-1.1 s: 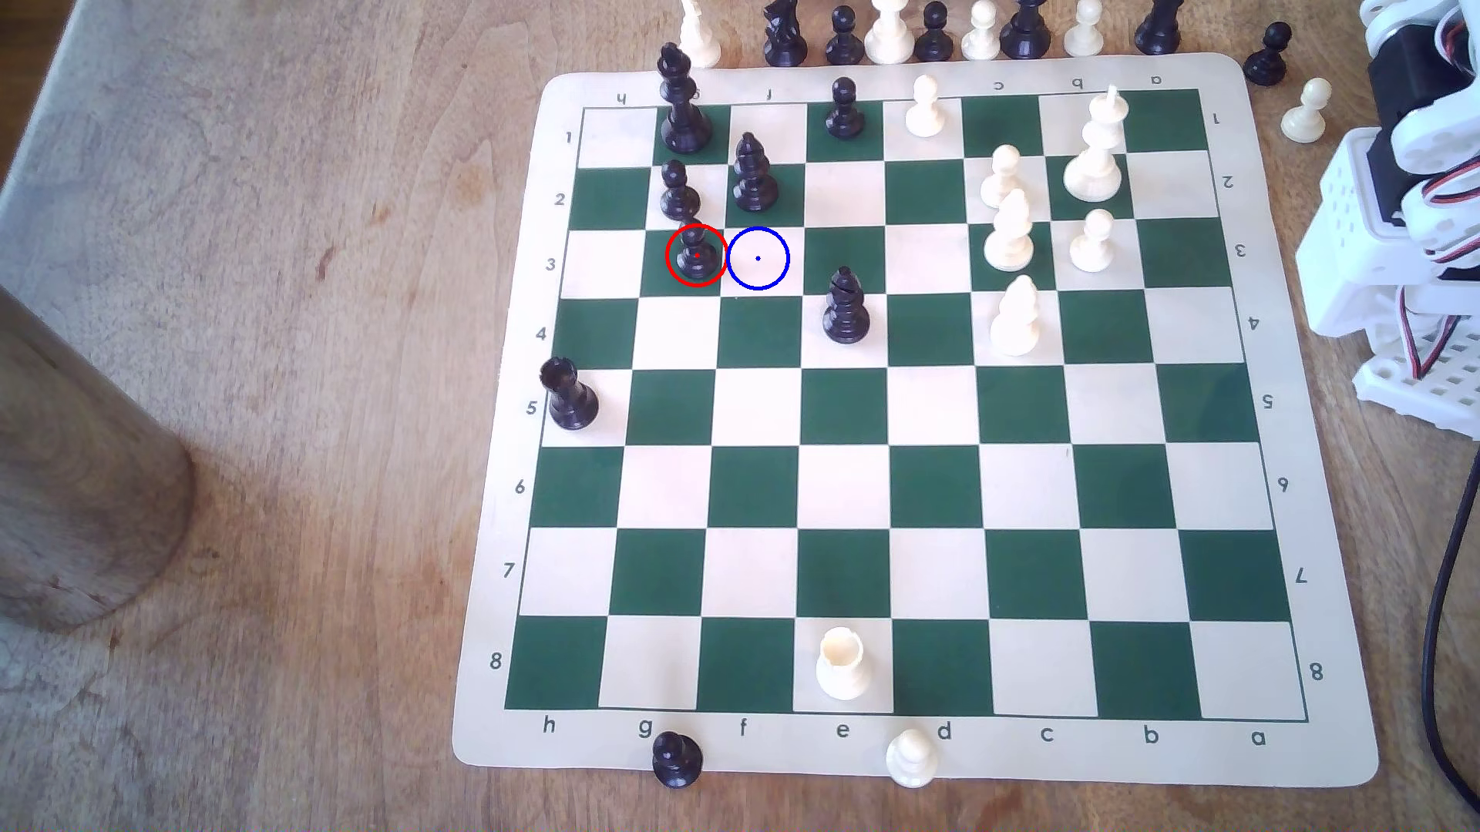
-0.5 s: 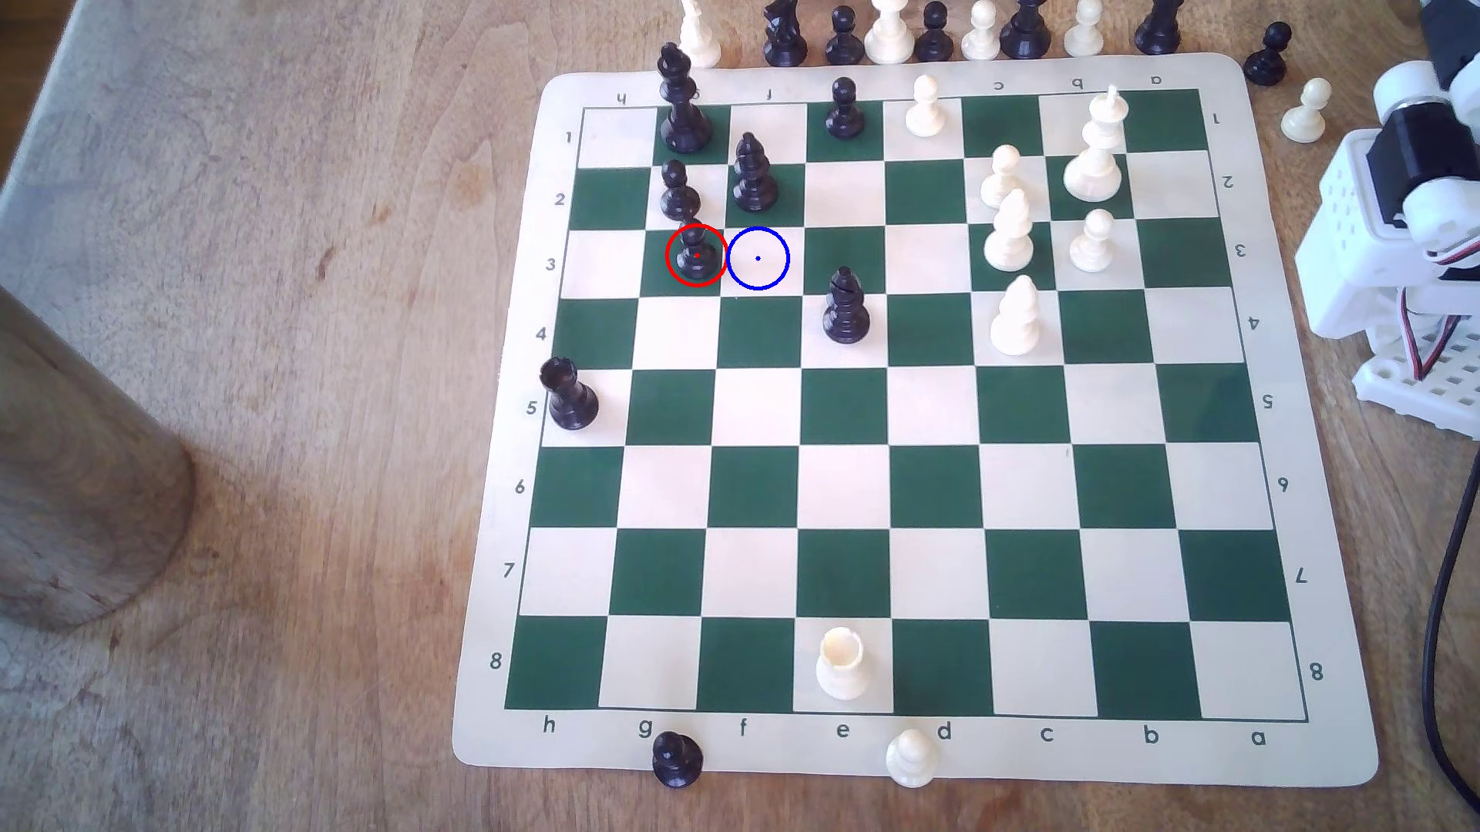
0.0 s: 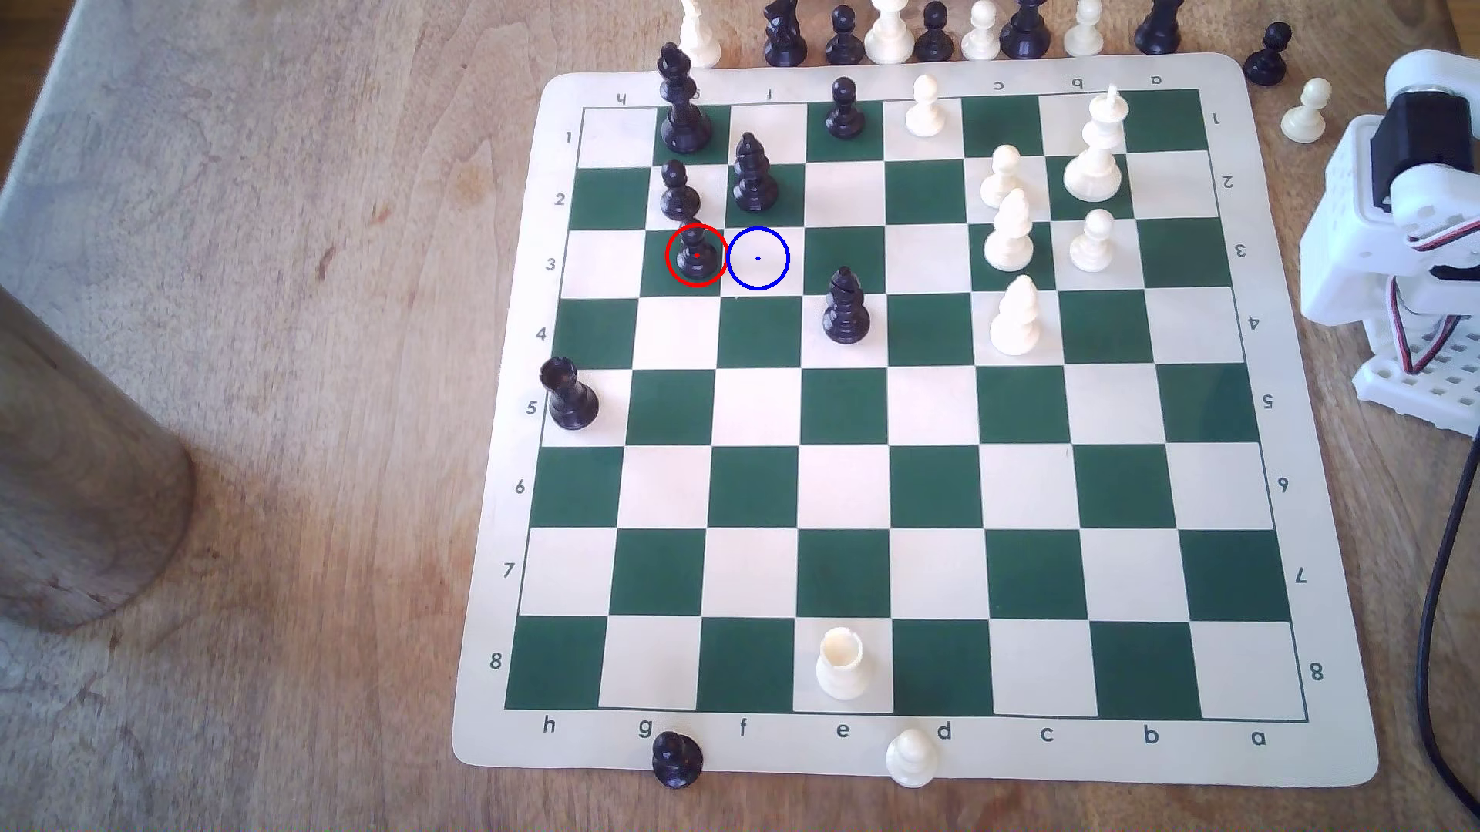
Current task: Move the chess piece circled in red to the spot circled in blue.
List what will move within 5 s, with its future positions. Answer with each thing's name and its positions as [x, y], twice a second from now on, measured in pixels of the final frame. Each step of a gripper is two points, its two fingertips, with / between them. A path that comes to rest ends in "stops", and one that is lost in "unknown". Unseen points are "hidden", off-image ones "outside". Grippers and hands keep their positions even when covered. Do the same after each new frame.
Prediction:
black pawn: [696, 254] [696, 254] [696, 254] [696, 254] [696, 254] [696, 254] [696, 254] [696, 254] [695, 254] [692, 254] [707, 226]
gripper: outside outside/[883, 1] [793, 74]/[791, 87] [749, 165]/[743, 190] [721, 179]/[710, 210] [694, 203]/[683, 232] [691, 219]/[680, 247] [683, 220]/[672, 248] [682, 230]/[672, 255] [675, 231]/[671, 241] [667, 171]/[662, 181]

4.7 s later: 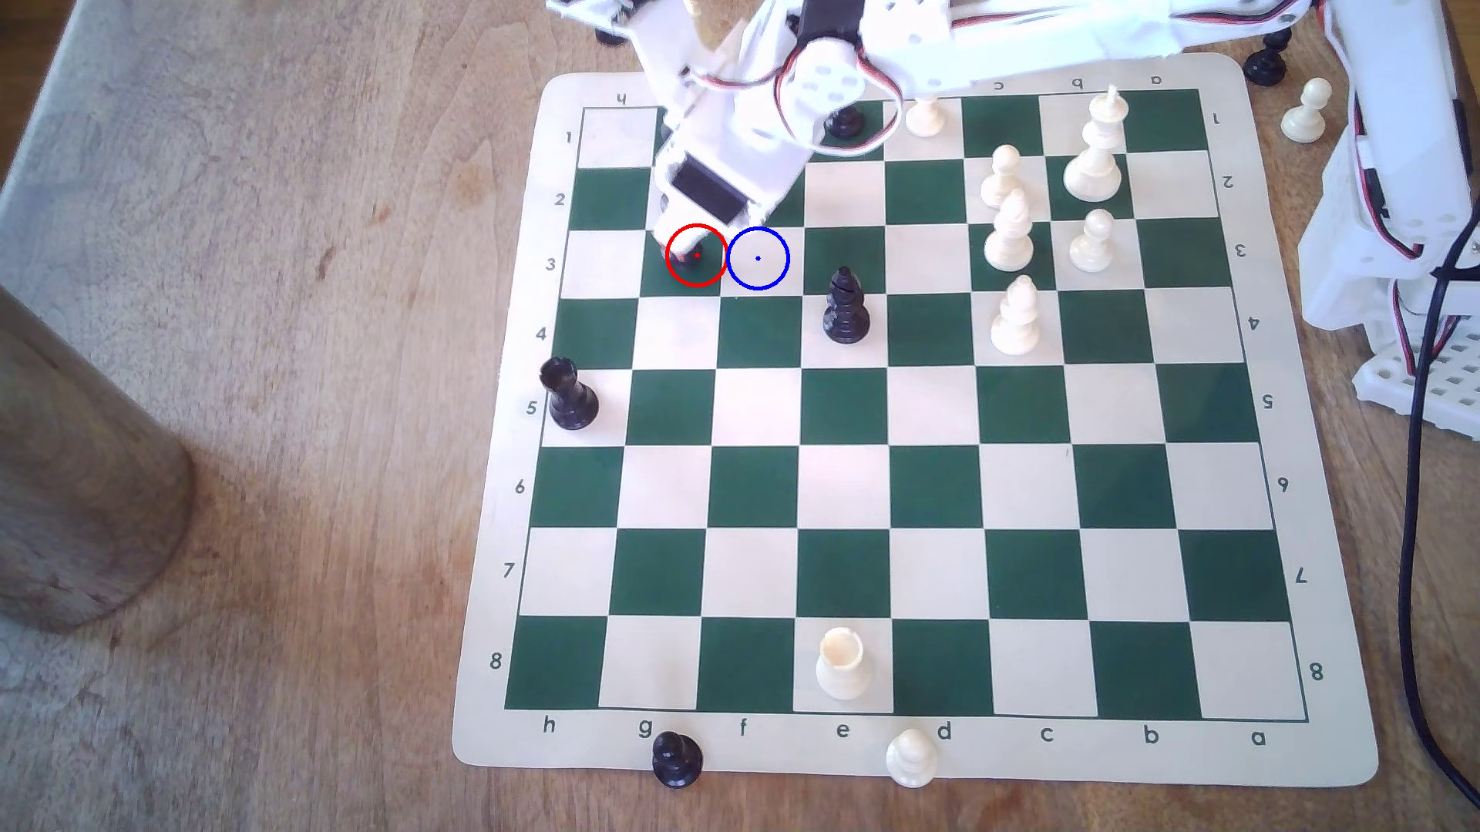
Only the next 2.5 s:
black pawn: [684, 243] [721, 215] [737, 221] [750, 229] [756, 242] [763, 254]
gripper: [666, 225]/[661, 234] [710, 196]/[706, 207] [731, 211]/[726, 221] [736, 222]/[732, 232] [741, 234]/[737, 244] [769, 237]/[756, 270]

